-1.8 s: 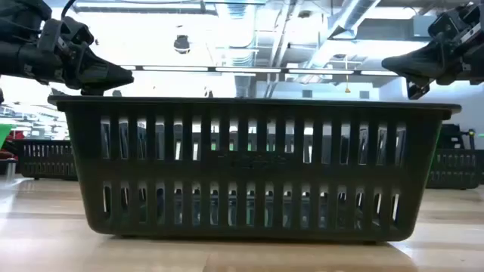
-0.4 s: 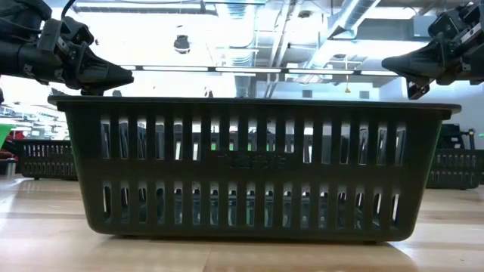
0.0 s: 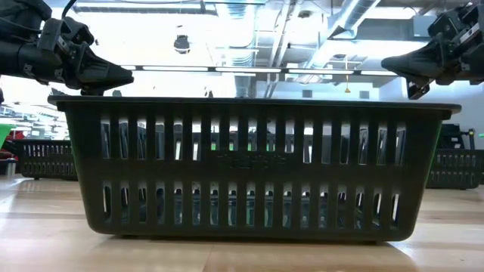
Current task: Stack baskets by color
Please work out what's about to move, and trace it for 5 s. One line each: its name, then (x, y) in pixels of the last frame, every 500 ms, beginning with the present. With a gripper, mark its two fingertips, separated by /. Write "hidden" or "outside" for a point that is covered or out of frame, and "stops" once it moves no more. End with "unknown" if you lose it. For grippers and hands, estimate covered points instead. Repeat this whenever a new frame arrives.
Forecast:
green plastic basket: hidden hidden hidden hidden hidden hidden hidden (481, 162) (420, 11) (278, 32) (255, 81)
robot's left gripper: (132, 79)/(131, 75) (133, 80)/(132, 76) (134, 44)/(131, 33) (133, 5)/outside (146, 16)/outside (144, 14)/outside (144, 15)/outside (145, 18)/outside (147, 24)/(150, 1) (139, 21)/outside (133, 30)/(139, 10)
robot's right gripper: (381, 68)/(380, 70) (381, 63)/(379, 67) (381, 44)/(379, 52) outside/(375, 8) outside outside outside outside (444, 21)/(445, 22) (290, 38)/(291, 39) (269, 94)/(271, 95)

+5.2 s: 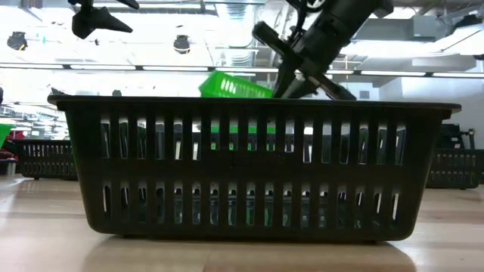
green plastic basket: (244, 104) (261, 147) (269, 153) (271, 153) (271, 153) (274, 154) stops
green plastic basket: (254, 164) (263, 164) (270, 164) (271, 164) (272, 164) (274, 164) stops
robot's right gripper: (267, 112)/(269, 114) (285, 128)/(291, 131) (277, 124)/(294, 132) (276, 121)/(296, 131) (285, 127)/(290, 130) (278, 125)/(280, 126) (276, 123)/(284, 129) (271, 121)/(285, 130) (259, 99)/(269, 106) (254, 112)/(258, 114) (242, 103)/(247, 106)

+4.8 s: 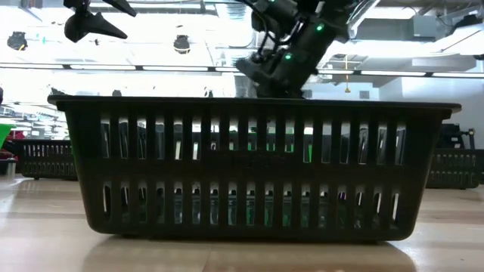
green plastic basket: (2, 141) (2, 141) (2, 141) (2, 141) (2, 141) (2, 147) (4, 152) (6, 145) (58, 76) (147, 3) (231, 31)
robot's left gripper: (127, 37)/(135, 18) (128, 33)/(132, 10) (127, 33)/(132, 9) (125, 35)/(130, 12) (125, 36)/(130, 13) (125, 36)/(130, 13) (125, 36)/(130, 13) (125, 36)/(130, 13) (124, 36)/(130, 12) stops
robot's right gripper: (252, 132)/(256, 134) (201, 40)/(206, 48) (73, 20)/(98, 48) outside/(25, 110) outside/(29, 125) outside/(42, 149) (5, 135)/(43, 146) (28, 140)/(31, 141) (83, 54)/(83, 54) outside outside

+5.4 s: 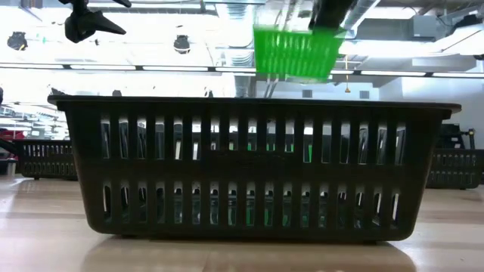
black slotted basket: (253, 168) (253, 168) (253, 168) (253, 168) (253, 168) (253, 168) (253, 168) (273, 164) (298, 160) (327, 147) (371, 124)
green plastic basket: (277, 155) (278, 155) (287, 158) (291, 159) stops
green plastic basket: (297, 53) (287, 118) (290, 150) (292, 154) stops
green plastic basket: (277, 164) (278, 164) (286, 164) (291, 164) stops
robot's right gripper: (314, 37)/(314, 37) (286, 94)/(286, 94) (289, 107)/(288, 108) (289, 125)/(286, 130) (279, 92)/(278, 103) (346, 47)/(347, 59) (366, 26)/(366, 55) (357, 101)/(362, 127) (338, 139)/(351, 162) (349, 161)/(363, 176) (360, 171)/(362, 172)

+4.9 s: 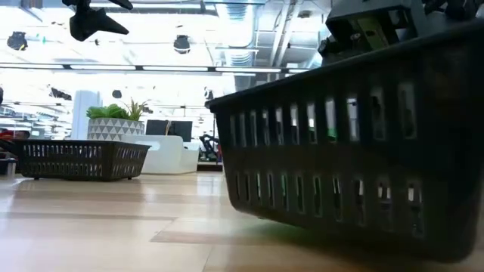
black slotted basket: (361, 148) (408, 26) (427, 47) (433, 104) (427, 113) (421, 121) (413, 132) (403, 146) (378, 155) (374, 160) (374, 160)
black slotted basket: hidden (420, 168) (420, 168) (420, 168) (420, 168) (420, 168) (415, 168) (400, 168) (374, 168) stops
green plastic basket: (292, 159) (292, 159) (292, 159) (292, 159) (292, 159) (292, 159) (292, 159) (291, 159) (276, 159) stops
green plastic basket: (292, 154) (292, 154) (292, 154) (292, 154) (292, 154) (292, 154) (292, 154) (291, 154) (276, 153) stops
green plastic basket: (291, 164) (291, 164) (291, 164) (291, 164) (291, 164) (291, 164) (291, 164) (291, 164) (276, 164) stops
robot's left gripper: (128, 33)/(131, 11) (128, 33)/(131, 11) (128, 33)/(132, 11) (128, 34)/(132, 13) (128, 34)/(132, 13) (128, 34)/(132, 13) (127, 34)/(130, 13) (126, 35)/(129, 14) (125, 36)/(129, 14) (114, 45)/(118, 23) (103, 57)/(107, 38)
robot's right gripper: (359, 171)/(361, 172) (393, 68)/(394, 69) (444, 60)/(446, 61) (460, 94)/(464, 95) (453, 109)/(457, 109) (446, 112)/(450, 112) (438, 121)/(445, 122) (421, 135)/(436, 136) (378, 130)/(397, 135) (358, 91)/(372, 97) (272, 58)/(286, 76)

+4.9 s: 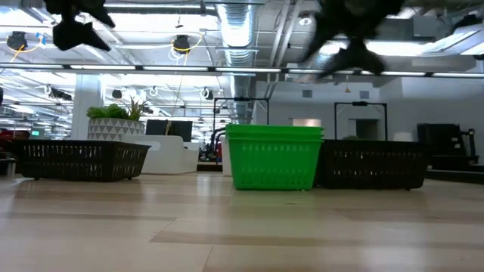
black slotted basket: (82, 160) (82, 160) (87, 160) (92, 160) (99, 160) (112, 161) (114, 161) (124, 161) (146, 131) (185, 79) (295, 66)
robot's left gripper: (109, 51)/(113, 31) (76, 77)/(88, 64) (71, 118)/(88, 111) (69, 144)/(88, 138) (105, 141)/(122, 130) (140, 132)/(154, 118) (95, 115)/(110, 107) (81, 122)/(95, 117) (94, 118)/(106, 114) (110, 72)/(122, 60) (109, 68)/(122, 57)
robot's right gripper: (302, 71)/(316, 86) (197, 80)/(212, 95) (170, 80)/(185, 92) (178, 89)/(193, 100) (179, 91)/(194, 101) (182, 100)/(197, 109) (159, 125)/(174, 131) (156, 153)/(171, 155) (176, 165)/(178, 165) (207, 86)/(207, 86) (332, 68)/(332, 68)

